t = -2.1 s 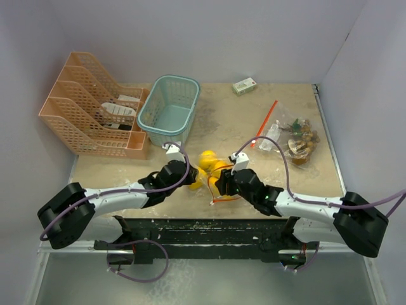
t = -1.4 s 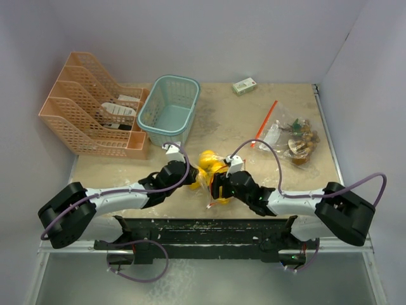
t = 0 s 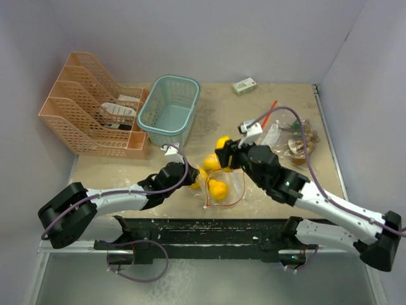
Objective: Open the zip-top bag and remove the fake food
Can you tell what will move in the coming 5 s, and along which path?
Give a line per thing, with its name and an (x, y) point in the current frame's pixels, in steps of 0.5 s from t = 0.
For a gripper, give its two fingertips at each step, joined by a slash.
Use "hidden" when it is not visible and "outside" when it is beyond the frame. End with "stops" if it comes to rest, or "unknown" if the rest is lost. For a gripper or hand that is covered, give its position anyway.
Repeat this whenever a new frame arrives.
clear zip bag with orange zipper: (218, 180) (210, 186) (203, 188) (211, 186) (215, 185) (218, 184) (220, 183) (220, 182) (222, 180) (227, 176) (225, 179)
oblong yellow mango: (224, 153) (182, 113) (172, 119) (166, 119) (167, 122) (170, 122) stops
orange-yellow toy fruit: (218, 189) (216, 191) (212, 189) (216, 191) (215, 192) (215, 192) (218, 191) (220, 188) (220, 182) (227, 170) (223, 141)
yellow bell pepper: (198, 179) (198, 179) (195, 179) (200, 177) (203, 176) (207, 176) (210, 175) (209, 173) (210, 170) (213, 167) (210, 171)
round yellow apple: (212, 163) (212, 163) (201, 163) (212, 164) (216, 164) (221, 164) (223, 165) (221, 162) (220, 158) stops
robot's left gripper: (198, 172)/(198, 172) (189, 181)/(189, 181) (184, 187)/(184, 187) (185, 180)/(187, 180) (189, 175)/(194, 175) (199, 171)/(203, 171) (199, 172)/(204, 172) (200, 171)/(205, 172) (200, 173)/(205, 173) (208, 171)/(212, 172) (201, 178)/(205, 178)
robot's right gripper: (218, 148)/(231, 144) (173, 101)/(185, 96) (161, 111)/(177, 103) (179, 98)/(199, 88) (226, 158)/(229, 157) (215, 182)/(217, 181) (211, 192)/(227, 186) (209, 192)/(226, 186) (211, 184)/(223, 180) (224, 175)/(236, 170) (219, 147)/(234, 143)

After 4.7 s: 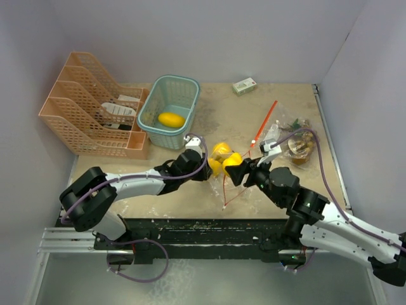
clear zip bag with orange zipper: (230, 174) (221, 184) (220, 184) (220, 184) (220, 184) (220, 184) (222, 182) (224, 182) (217, 183) (216, 187) (216, 191)
orange-yellow toy fruit: (233, 163) (215, 122) (171, 106) (171, 120) (172, 132) (169, 135) stops
yellow bell pepper: (215, 166) (206, 175) (204, 175) (204, 175) (204, 175) (206, 174) (209, 173) (212, 173) (205, 175) (207, 183) (210, 191)
round yellow apple: (221, 152) (218, 160) (218, 161) (218, 161) (218, 161) (218, 161) (221, 159) (224, 160) (214, 161) hidden hidden
robot's left gripper: (208, 171)/(212, 172) (196, 176)/(200, 176) (188, 179)/(192, 179) (181, 180)/(188, 180) (173, 181)/(192, 181) (184, 175)/(197, 175) (200, 172)/(200, 172) (203, 171)/(203, 171) (198, 167)/(198, 167) (197, 166)/(197, 166) (214, 169)/(214, 169)
robot's right gripper: (227, 166)/(240, 162) (209, 124)/(224, 119) (165, 106)/(178, 99) (163, 115)/(179, 105) (190, 117)/(209, 106) (230, 162)/(231, 162) (223, 186)/(223, 186) (222, 190)/(222, 190) (222, 190)/(222, 190) (220, 188)/(220, 188) (216, 188)/(217, 187)

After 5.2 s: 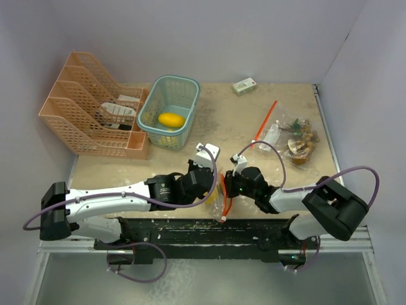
clear zip bag with orange zipper: (215, 193) (210, 191) (206, 191) (205, 192) stops
yellow bell pepper: (211, 194) hidden hidden hidden hidden (198, 191) stops
robot's left gripper: (210, 169)/(210, 169) (207, 170)/(207, 170) (197, 169)/(197, 169) (195, 174)/(195, 174) (194, 173)/(194, 173) (195, 172)/(195, 172) (196, 173)/(196, 173) stops
robot's right gripper: (215, 188)/(216, 187) (210, 179)/(220, 173) (216, 180)/(217, 180) (206, 197)/(209, 195) (201, 194)/(205, 190) (206, 201)/(207, 201) (211, 196)/(211, 195) (217, 204)/(218, 203) (207, 193)/(208, 192) (207, 194)/(210, 192) (215, 199)/(217, 198)

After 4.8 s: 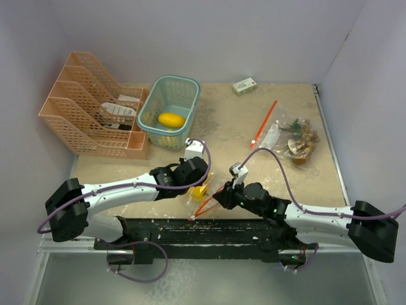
oblong yellow mango: (171, 119) (171, 119) (171, 119) (171, 119) (171, 119) (171, 119) (171, 119) (172, 120) (174, 117) (179, 110) (180, 108)
yellow bell pepper: (199, 191) (199, 191) (197, 190) (197, 190) (203, 190) (217, 181) (218, 147) (188, 127) (167, 120) (164, 121) (163, 121)
round yellow apple: hidden hidden hidden hidden hidden hidden (196, 180) (195, 182) (196, 181) (200, 176) (202, 172)
robot's left gripper: (198, 172)/(198, 172) (199, 173)/(199, 173) (199, 173)/(199, 173) (199, 172)/(199, 172) (199, 173)/(199, 173) (200, 173)/(200, 173) (188, 175)/(188, 175) (186, 176)/(186, 176) (182, 178)/(182, 178) (191, 172)/(191, 172) (192, 167)/(192, 167)
robot's right gripper: (213, 195)/(214, 194) (213, 200)/(215, 198) (199, 193)/(205, 188) (201, 192)/(201, 192) (210, 193)/(210, 193) (226, 184)/(226, 184) (228, 143)/(228, 143) (189, 99)/(189, 99) (186, 123)/(197, 117) (220, 173)/(220, 172) (218, 183)/(218, 183)

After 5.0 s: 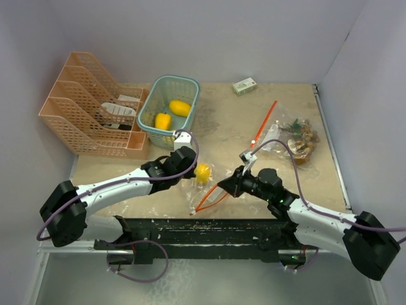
clear zip bag with orange zipper: (207, 187) (207, 187) (207, 187) (207, 186) (208, 186) (206, 186) (203, 185) (202, 184) (202, 182) (205, 183) (206, 179)
robot's left gripper: (192, 166)/(192, 166) (193, 167)/(193, 167) (193, 167)/(193, 167) (192, 166)/(192, 166) (192, 166)/(192, 166) (192, 167)/(192, 167) (190, 168)/(190, 168) (185, 176)/(185, 176) (189, 170)/(189, 170) (197, 172)/(197, 172) (195, 171)/(195, 171)
robot's right gripper: (218, 183)/(218, 182) (216, 184)/(216, 184) (213, 192)/(213, 192) (211, 191)/(211, 191) (216, 197)/(216, 197) (212, 189)/(213, 189) (207, 190)/(208, 189) (196, 185)/(202, 182) (192, 181)/(207, 174) (196, 180)/(213, 172) (196, 176)/(212, 165)

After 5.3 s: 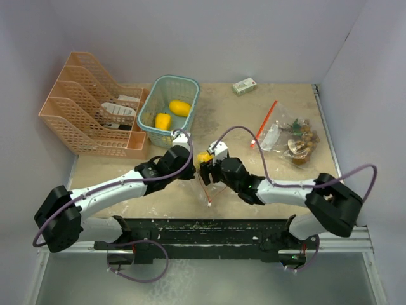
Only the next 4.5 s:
clear zip bag with orange zipper: (208, 177) (209, 177) (212, 180) (209, 185) (207, 178) (223, 139) (230, 122) (228, 120) (231, 121) (233, 123)
round yellow apple: (204, 161) (217, 153) (206, 113) (172, 103) (179, 116) stops
robot's left gripper: (196, 169)/(196, 169) (193, 169)/(193, 169) (194, 170)/(194, 170) (189, 171)/(189, 171) (191, 166)/(191, 166) (219, 118)/(219, 118) (195, 128)/(214, 126) (187, 162)/(205, 160) (185, 162)/(203, 160) (192, 163)/(210, 162)
robot's right gripper: (200, 170)/(213, 161) (214, 166)/(228, 157) (201, 124)/(218, 116) (165, 107)/(178, 99) (185, 103)/(206, 93) (255, 114)/(281, 112) (256, 125)/(281, 127) (247, 126)/(267, 128) (259, 130)/(263, 131) (269, 130)/(269, 130)

